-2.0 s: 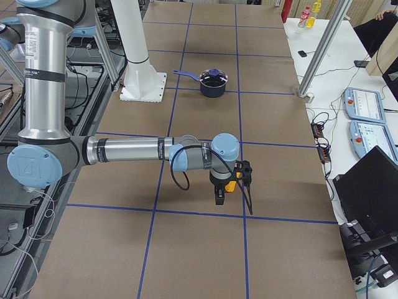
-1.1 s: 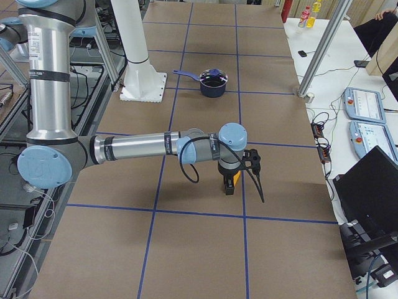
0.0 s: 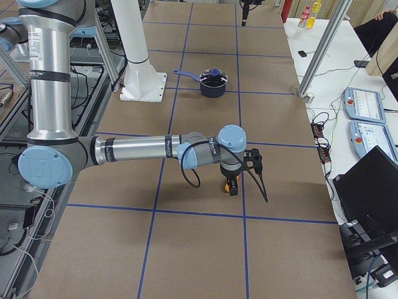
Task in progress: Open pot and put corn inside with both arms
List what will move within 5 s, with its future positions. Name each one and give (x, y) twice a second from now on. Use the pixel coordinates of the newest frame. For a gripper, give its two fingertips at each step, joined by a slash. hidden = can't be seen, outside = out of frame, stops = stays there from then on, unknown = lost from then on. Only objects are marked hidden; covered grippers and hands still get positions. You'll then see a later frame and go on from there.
robot's left gripper: (242, 22)/(241, 27) (236, 35)/(235, 41) (231, 44)/(228, 50) (226, 53)/(221, 59) (221, 57)/(216, 63) stops
robot's right gripper: (229, 171)/(232, 191) (231, 169)/(236, 189) (238, 161)/(248, 178) (240, 154)/(251, 169) (235, 164)/(249, 178) (229, 166)/(243, 178) (224, 166)/(237, 177) (223, 170)/(237, 180) (226, 168)/(240, 177) (227, 171)/(240, 180) (228, 173)/(241, 182)

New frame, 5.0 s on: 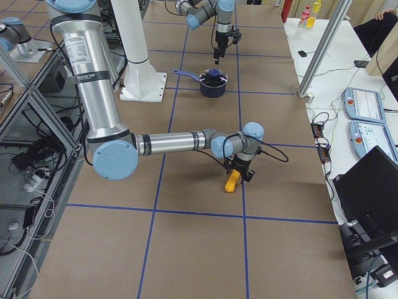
yellow corn cob: (233, 179) (233, 179) (233, 180) (234, 181) (240, 169) (240, 147) (241, 125) (239, 112) (237, 105) (234, 104) (232, 102)
robot's left gripper: (221, 58)/(216, 64) (221, 58)/(216, 64) (221, 58)/(216, 64) (221, 58)/(216, 64) (221, 58)/(216, 64) (219, 60)/(214, 66) (217, 64)/(212, 71) (218, 69)/(213, 76) (217, 70)/(213, 76) (216, 71)/(212, 77) (215, 72)/(211, 77)
robot's right gripper: (228, 173)/(241, 182) (227, 177)/(239, 185) (228, 178)/(238, 185) (230, 180)/(237, 185) (236, 170)/(242, 174) (239, 146)/(244, 151) (237, 122)/(241, 128) (235, 109)/(238, 114) (233, 102)/(235, 108) (231, 102)/(233, 107) (229, 101)/(231, 107)

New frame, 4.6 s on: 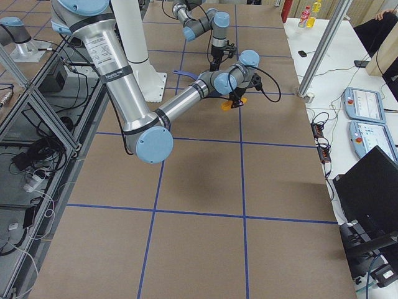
yellow corn cob: (234, 103) (232, 102) (229, 100) (226, 95) (223, 88) (218, 79) (215, 78) (213, 84) stops
glass lid with blue knob: (213, 77) (213, 75) (213, 74) hidden hidden (234, 43) (234, 42) (232, 40) (229, 40) (229, 42) (228, 44)
robot's left gripper: (216, 72)/(212, 77) (214, 72)/(211, 76) (215, 69)/(211, 74) (218, 66)/(215, 70) (226, 57)/(223, 61) (233, 46)/(230, 49) (237, 36)/(232, 40) (233, 34)/(229, 37) (228, 34)/(224, 37) (228, 38)/(224, 40) (228, 38)/(224, 41)
robot's right gripper: (230, 102)/(232, 107) (228, 101)/(230, 107) (225, 98)/(228, 104) (223, 95)/(225, 100) (219, 84)/(221, 89) (214, 76)/(216, 80) (211, 72)/(213, 77) (209, 71)/(212, 77) (208, 66)/(213, 77) stops

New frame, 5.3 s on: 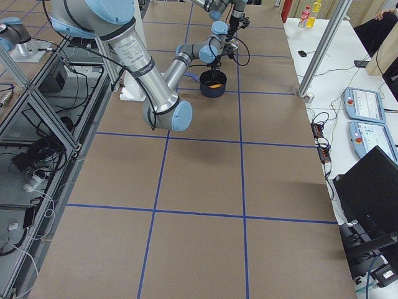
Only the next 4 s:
robot's left gripper: (228, 39)/(224, 42) (229, 38)/(224, 42) (236, 27)/(232, 32) (241, 5)/(238, 10) outside/(233, 1) outside outside outside outside
robot's right gripper: (208, 67)/(213, 79) (208, 67)/(212, 79) (214, 70)/(218, 82) (227, 83)/(230, 95) (238, 104)/(241, 116) (238, 118)/(243, 131) (232, 140)/(233, 156) (222, 172)/(221, 192) (216, 180)/(215, 201)

